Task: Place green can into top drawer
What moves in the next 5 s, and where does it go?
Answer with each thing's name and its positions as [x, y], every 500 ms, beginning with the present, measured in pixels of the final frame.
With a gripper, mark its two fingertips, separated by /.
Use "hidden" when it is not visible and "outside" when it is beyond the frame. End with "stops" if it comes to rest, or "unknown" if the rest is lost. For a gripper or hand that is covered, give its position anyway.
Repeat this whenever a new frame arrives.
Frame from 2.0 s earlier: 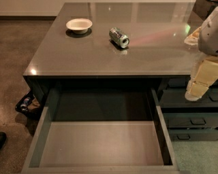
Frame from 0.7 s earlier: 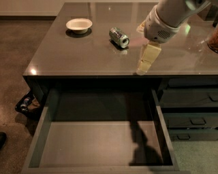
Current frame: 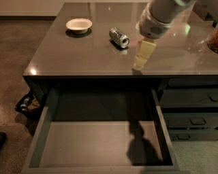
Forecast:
green can: [119, 37] [119, 37] [119, 37] [119, 37] [119, 37] [119, 37] [119, 37] [119, 37] [116, 37] [115, 37] [114, 38]
robot gripper: [137, 68]/[137, 26] [127, 55]/[128, 25] [123, 50]/[125, 25] [122, 49]/[125, 26] [120, 50]/[125, 27] [118, 52]/[125, 29] [116, 53]/[124, 31] [117, 52]/[124, 32] [118, 48]/[122, 36] [118, 48]/[121, 37] [118, 48]/[121, 37]

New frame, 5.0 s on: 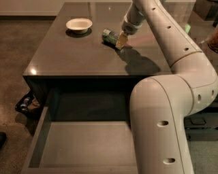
green can: [114, 38] [113, 38] [117, 31] [121, 26] [125, 32] [127, 37] [129, 41] [128, 42] [135, 48] [140, 59] [138, 73]
robot gripper: [118, 48]/[121, 37] [118, 48]/[121, 37] [122, 42]/[125, 30] [129, 38]/[131, 25] [134, 45]/[136, 31] [138, 50]/[139, 36] [140, 54]/[142, 39] [140, 55]/[141, 40] [148, 64]/[150, 45] [154, 76]/[156, 55] [149, 90]/[152, 70]

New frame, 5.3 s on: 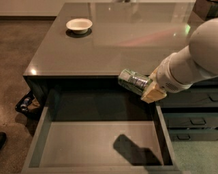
green can: [136, 83] [134, 85] [128, 90] [114, 100] [99, 110] [103, 117] [106, 124] [107, 126] stops
robot gripper: [145, 100]/[149, 80] [142, 102]/[147, 82] [134, 109]/[141, 88] [119, 118]/[126, 99] [104, 127]/[111, 109] [107, 134]/[114, 116] [112, 140]/[118, 123] [113, 142]/[119, 125] [113, 144]/[120, 127] [114, 142]/[120, 125] [113, 147]/[123, 118]

